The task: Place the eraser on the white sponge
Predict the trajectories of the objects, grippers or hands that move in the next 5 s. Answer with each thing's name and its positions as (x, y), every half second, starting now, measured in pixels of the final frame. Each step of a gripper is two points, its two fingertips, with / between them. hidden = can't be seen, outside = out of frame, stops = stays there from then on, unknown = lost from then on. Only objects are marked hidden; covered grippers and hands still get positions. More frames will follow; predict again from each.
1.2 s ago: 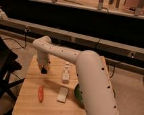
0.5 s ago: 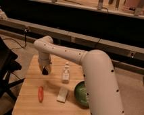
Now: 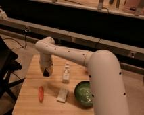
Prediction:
black eraser: (46, 73) (49, 77) (52, 80) (54, 84) (56, 88) (58, 89) (59, 91) (59, 91) (59, 91) (60, 92) (60, 92)
robot's right gripper: (48, 75)/(46, 75) (49, 78)/(48, 78) (52, 82)/(51, 81) (55, 86)/(53, 86) (57, 89)/(55, 89) (58, 92)/(57, 91) (62, 94)/(54, 90) (61, 94)/(56, 91) (64, 95)/(54, 90) (62, 94)/(57, 91) (63, 94)/(57, 92)

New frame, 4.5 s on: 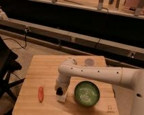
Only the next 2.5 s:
robot's right gripper: (62, 94)/(57, 91) (63, 94)/(57, 92) (63, 95)/(58, 92) (64, 94)/(58, 92) (66, 95)/(57, 91) (67, 96)/(55, 90)

